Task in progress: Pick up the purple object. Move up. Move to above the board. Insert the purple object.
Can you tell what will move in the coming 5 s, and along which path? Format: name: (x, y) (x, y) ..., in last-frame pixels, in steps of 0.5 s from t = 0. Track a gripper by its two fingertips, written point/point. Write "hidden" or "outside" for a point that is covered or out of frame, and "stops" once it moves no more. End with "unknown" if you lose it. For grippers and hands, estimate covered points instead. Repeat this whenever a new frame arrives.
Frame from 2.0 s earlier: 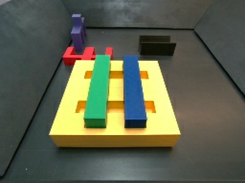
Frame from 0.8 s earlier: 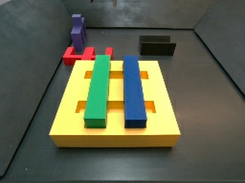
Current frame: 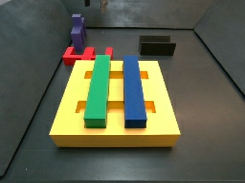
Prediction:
robot gripper: (87, 6)/(103, 13) (89, 6)/(99, 13) (85, 8)/(90, 16) (79, 10)/(80, 19) (78, 14)/(78, 22) (78, 18)/(77, 26) (78, 18)/(75, 27) (78, 19)/(76, 24) (78, 19)/(77, 22) stops

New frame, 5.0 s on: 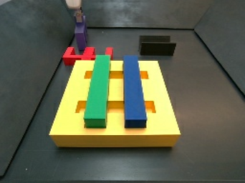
purple three-legged block: (81, 31) (80, 20) (74, 2) (96, 2) (119, 2) (121, 2) (117, 1) (120, 5) (123, 34) (117, 66) (118, 73)
robot gripper: (80, 19)/(79, 22) (78, 7)/(77, 10) outside outside outside outside outside outside (106, 13)/(138, 13) (103, 53)/(130, 53) (104, 61)/(130, 60)

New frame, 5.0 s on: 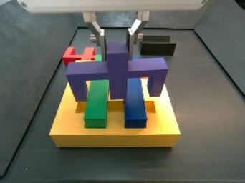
purple three-legged block: (118, 73) (118, 75) (115, 76) (114, 77) (115, 78) (117, 76) (115, 74) (101, 73) (99, 72) (112, 72) (114, 74)
robot gripper: (104, 61)/(130, 60) (105, 63)/(131, 61) (102, 64)/(128, 63) (100, 66)/(126, 64) (101, 67)/(127, 64) (102, 65)/(129, 62) (100, 63)/(127, 60) (86, 62)/(112, 60) (82, 61)/(109, 58) (96, 61)/(123, 58) (99, 62)/(126, 60)

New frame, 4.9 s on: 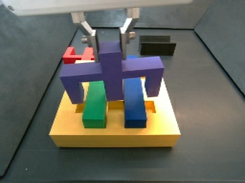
purple three-legged block: (112, 73) (119, 75) (117, 76) (113, 78) (111, 84) (113, 85) (115, 85) (116, 86) (116, 87) stops
robot gripper: (97, 62)/(124, 60) (106, 64)/(133, 63) (105, 64)/(131, 64) (99, 67)/(126, 66) (98, 73)/(124, 72) (100, 75)/(126, 74) (102, 75)/(127, 73) (103, 76)/(129, 74) (104, 77)/(128, 76) stops

